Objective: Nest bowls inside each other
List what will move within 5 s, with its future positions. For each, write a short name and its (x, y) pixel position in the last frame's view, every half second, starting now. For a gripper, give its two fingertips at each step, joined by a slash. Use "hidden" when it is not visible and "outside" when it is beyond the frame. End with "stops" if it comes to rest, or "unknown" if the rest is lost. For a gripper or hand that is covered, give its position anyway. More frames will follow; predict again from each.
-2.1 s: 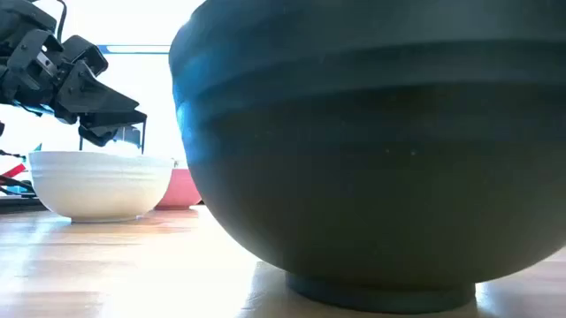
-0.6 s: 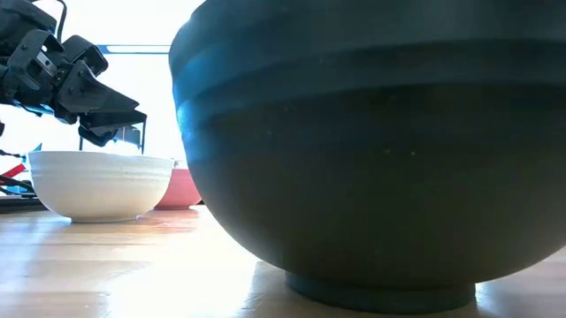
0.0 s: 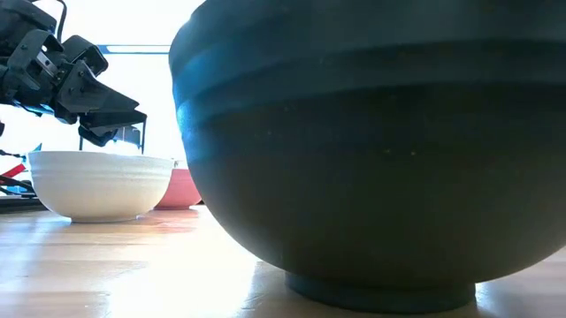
left gripper: (138, 104)/(146, 117) (138, 104)/(146, 117) (139, 102)/(147, 114) (140, 99)/(148, 110) (76, 18)/(97, 32) outside outside (193, 5)/(186, 14) (204, 13)/(192, 24) stops

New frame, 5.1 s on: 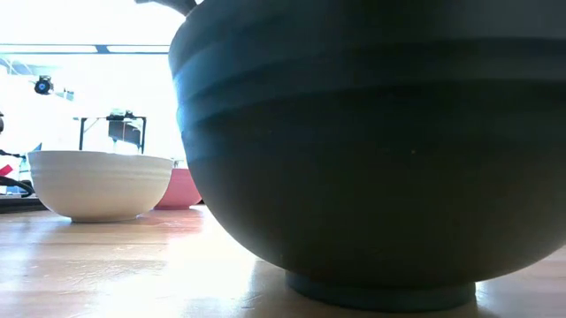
left gripper: (202, 13)/(193, 20) (191, 15)/(184, 24) (177, 22)/(172, 30) (158, 15)/(155, 26) (136, 0)/(134, 15) (121, 0)/(120, 3) outside outside outside (114, 0)/(114, 2) (106, 0)/(108, 4)

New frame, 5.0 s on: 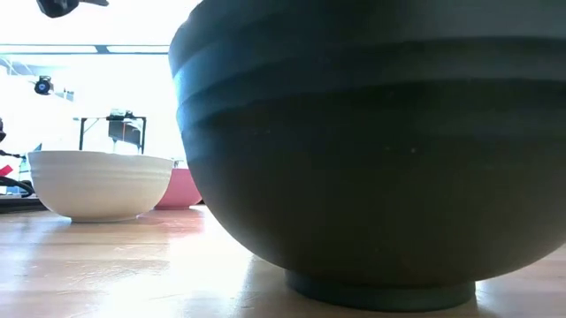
pink bowl: (172, 188) (172, 188) (172, 188) (172, 188) (192, 179) hidden hidden hidden hidden hidden hidden
left gripper: (106, 0)/(108, 4) (118, 5)/(115, 22) (128, 11)/(126, 26) (138, 17)/(137, 31) (140, 12)/(141, 28) (125, 4)/(127, 15) (123, 1)/(122, 11) (132, 5)/(132, 19) (138, 13)/(141, 27) (145, 21)/(148, 35) (148, 24)/(150, 38)
right gripper: outside outside outside (182, 170)/(178, 174) (202, 162)/(198, 165) outside outside outside outside outside outside

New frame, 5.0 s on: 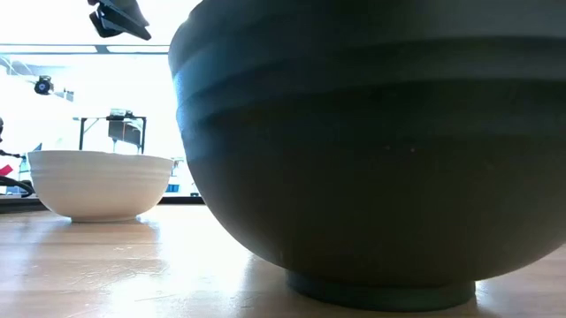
left gripper: (148, 24)/(150, 38) (147, 24)/(150, 38) (146, 23)/(149, 37) (124, 101)/(120, 102) (104, 162)/(99, 158) outside outside outside outside outside outside

